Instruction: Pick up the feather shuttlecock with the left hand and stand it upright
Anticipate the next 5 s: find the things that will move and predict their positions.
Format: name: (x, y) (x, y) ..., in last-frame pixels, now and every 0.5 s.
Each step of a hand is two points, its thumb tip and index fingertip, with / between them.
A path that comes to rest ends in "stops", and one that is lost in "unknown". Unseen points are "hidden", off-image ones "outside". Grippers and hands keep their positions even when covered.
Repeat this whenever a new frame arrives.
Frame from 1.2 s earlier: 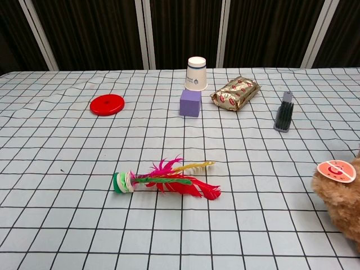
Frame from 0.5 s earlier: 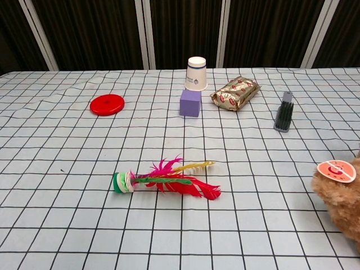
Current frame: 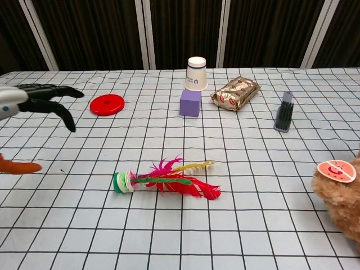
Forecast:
colorful feather shuttlecock: (165, 181) (165, 181) (165, 181) (165, 181) (165, 179) (163, 160) (156, 127) (134, 122) (115, 123) (96, 128) (77, 136)
five-fingered robot hand with orange thumb: (40, 168)/(74, 130) (136, 180)/(155, 155) (168, 186)/(181, 165) (178, 186)/(183, 172) (177, 181)/(177, 172) (163, 159)/(164, 149) (139, 124)/(142, 109) (124, 120)/(122, 110) (103, 119)/(100, 109) (81, 126)/(78, 118) (61, 141)/(60, 129)

